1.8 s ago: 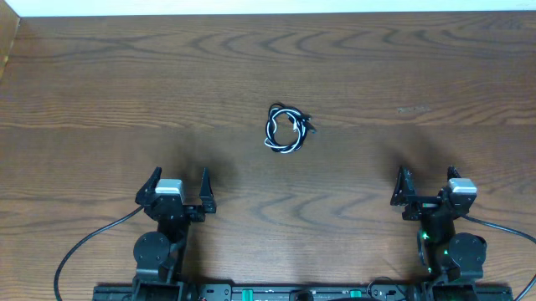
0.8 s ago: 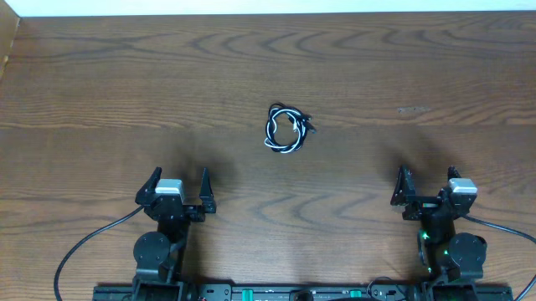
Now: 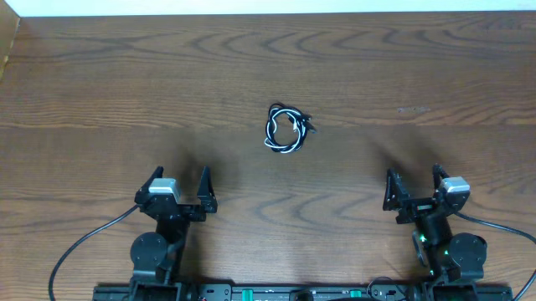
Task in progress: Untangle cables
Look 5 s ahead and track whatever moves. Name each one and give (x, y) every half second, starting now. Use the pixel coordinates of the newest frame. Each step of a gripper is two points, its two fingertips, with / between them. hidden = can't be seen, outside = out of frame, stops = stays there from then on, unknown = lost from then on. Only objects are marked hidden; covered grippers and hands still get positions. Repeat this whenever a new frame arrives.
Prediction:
black cable: (288, 127) (288, 127) (288, 127) (288, 127) (288, 127) (293, 123) (301, 116) (304, 114) (302, 117) (301, 114) (300, 113)
white cable: (286, 131) (286, 131) (286, 131) (286, 131) (286, 131) (290, 127) (298, 120) (300, 116) (297, 118) (299, 118) (300, 122)
robot's left gripper: (163, 168)/(206, 168) (173, 149)/(217, 152) (184, 124)/(228, 122) (222, 109)/(243, 106) (258, 119)/(273, 117) (272, 120)/(282, 119) (286, 119)/(287, 118) (301, 92)/(302, 92) (302, 92)/(303, 92) (304, 83)/(305, 83) (291, 63)/(292, 62)
robot's right gripper: (389, 171)/(430, 167) (390, 170)/(433, 161) (384, 131)/(426, 128) (366, 119)/(401, 116) (368, 127)/(396, 125) (368, 129)/(396, 127) (367, 111)/(394, 107) (343, 107)/(360, 106) (301, 113)/(318, 114) (292, 127)/(312, 134) (304, 132)/(326, 139)

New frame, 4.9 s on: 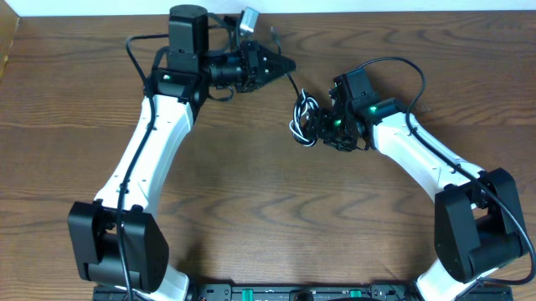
black cable: (301, 110) (293, 126) (284, 141) (276, 156) (276, 156) (276, 156) (276, 155) (278, 153) (279, 154) (274, 152) (260, 146)
white cable: (302, 119) (293, 133) (283, 148) (273, 163) (273, 162) (273, 161) (273, 161) (275, 159) (277, 160) (273, 158) (261, 153)
robot's left gripper: (293, 64)/(293, 63) (287, 101)/(288, 100) (289, 123)/(290, 123) (264, 139)/(284, 142) (236, 150)/(256, 148) (244, 158)/(260, 156) (245, 152)/(259, 151) (249, 152)/(259, 152) (255, 162)/(261, 161) (255, 160)/(257, 160) (252, 140)/(253, 139)
robot's right gripper: (303, 132)/(325, 140) (311, 138)/(325, 142) (313, 140)/(321, 142) (307, 139)/(327, 143) (304, 141)/(324, 144) (305, 146)/(325, 147) (305, 146)/(326, 148) (305, 147)/(326, 149) (305, 148)/(328, 150) (291, 143)/(309, 142) (286, 135)/(305, 131)

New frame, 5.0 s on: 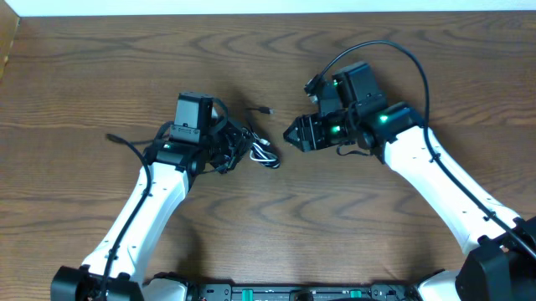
black cable: (261, 146) (259, 147) (257, 148) (254, 150) (248, 153) (233, 155) (259, 149) (266, 147) (260, 156) (256, 162) (256, 161)
white cable: (263, 152) (262, 153) (260, 154) (257, 155) (251, 159) (232, 165) hidden hidden hidden (258, 167) (258, 166)
robot's left gripper: (252, 140)/(253, 139) (249, 146)/(249, 144) (246, 145)/(245, 143) (244, 151)/(244, 150) (244, 153)/(244, 152) (225, 154)/(226, 153) (248, 159)/(249, 159) (278, 160)/(293, 161) (258, 148)/(286, 146) (233, 162)/(252, 160) (229, 164)/(241, 163)
robot's right gripper: (285, 136)/(304, 132) (282, 147)/(301, 143) (280, 152)/(294, 148) (268, 156)/(279, 156) (264, 160)/(276, 161) (319, 140)/(335, 144) (370, 127)/(388, 133) (400, 124)/(422, 132) (390, 123)/(413, 130) (375, 124)/(397, 130) (375, 128)/(397, 133)

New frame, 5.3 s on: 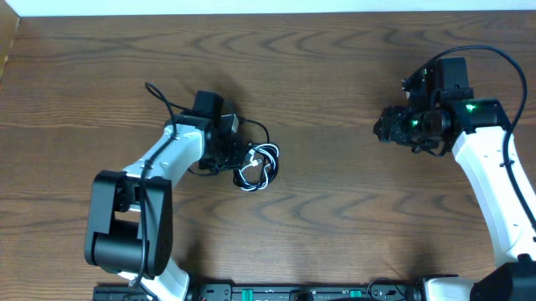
black cable: (256, 161) (256, 161) (254, 158) (246, 143) (245, 155) (241, 170) (240, 172) (240, 172) (242, 169) (251, 149) (250, 144)
white cable: (258, 166) (258, 166) (256, 163) (247, 148) (247, 164) (242, 176) (241, 177) (241, 177) (244, 174) (251, 151) (250, 145)
robot's left gripper: (233, 164)/(243, 163) (228, 163)/(237, 162) (236, 165)/(237, 164) (239, 142)/(240, 142) (237, 135)/(238, 134) (241, 136)/(243, 136) (216, 174)/(225, 170) (214, 177)/(224, 174) (222, 178)/(224, 178) (233, 150)/(235, 150) (230, 146)/(232, 145)
robot's right gripper: (375, 129)/(397, 133) (375, 128)/(397, 133) (374, 128)/(397, 132) (342, 125)/(362, 126) (294, 129)/(312, 125) (273, 141)/(290, 137) (279, 138)/(297, 136) (280, 139)/(299, 137) (280, 139)/(299, 137) (270, 139)/(287, 135) (263, 138)/(277, 134)

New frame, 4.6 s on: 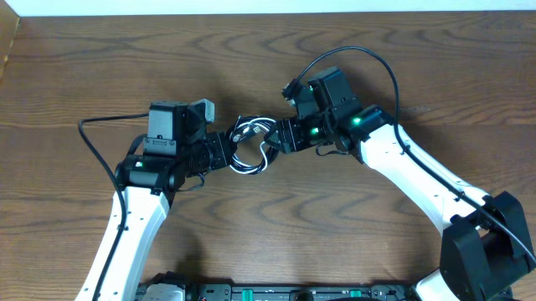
black cable: (254, 145) (249, 144) (243, 143) (238, 144) (235, 146) (230, 147) (238, 151) (253, 160) (269, 169) (276, 173) (277, 172)
white cable: (252, 145) (249, 144) (246, 144) (240, 145) (237, 148) (234, 150) (240, 152) (256, 161) (271, 171) (278, 174) (280, 173)
robot's left gripper: (232, 147)/(234, 146) (230, 146)/(232, 145) (220, 144)/(222, 144) (218, 148)/(220, 147) (218, 151)/(220, 150) (210, 150)/(212, 149) (228, 153)/(230, 153) (245, 169)/(247, 169) (255, 170)/(257, 170) stops
robot's right gripper: (266, 139)/(282, 135) (263, 138)/(276, 135) (264, 142)/(276, 139) (248, 150)/(260, 145) (247, 154)/(251, 153) (307, 144)/(307, 144) (280, 131)/(294, 126) (278, 147)/(289, 137) (290, 155)/(296, 148) (294, 160)/(300, 154) (302, 155)/(302, 155)

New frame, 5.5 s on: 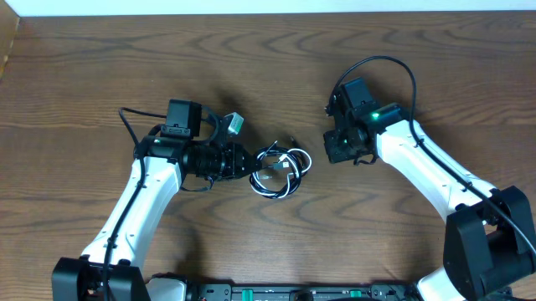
black cable: (278, 171) (278, 171) (278, 171) (277, 170) (278, 165) (285, 150) (293, 134) (286, 135) (296, 139) (330, 136) (340, 146)
white cable: (281, 171) (281, 171) (281, 171) (279, 171) (280, 167) (290, 155) (297, 138) (290, 139) (296, 140) (341, 144) (347, 154)
robot's left gripper: (258, 166)/(260, 166) (258, 166)/(260, 166) (259, 166)/(260, 166) (259, 166)/(260, 166) (259, 166)/(260, 166) (263, 147)/(264, 146) (273, 125)/(274, 126) (271, 132)/(272, 133) (272, 136)/(273, 136) (256, 133)/(258, 133) (234, 137)/(235, 136)
robot's right gripper: (330, 150)/(335, 149) (308, 151)/(320, 145) (303, 152)/(313, 143) (301, 155)/(316, 145) (316, 150)/(334, 146) (317, 146)/(338, 141) (321, 128)/(342, 118) (305, 125)/(321, 118) (313, 139)/(324, 139) (371, 142)/(382, 143) (348, 141)/(364, 140)

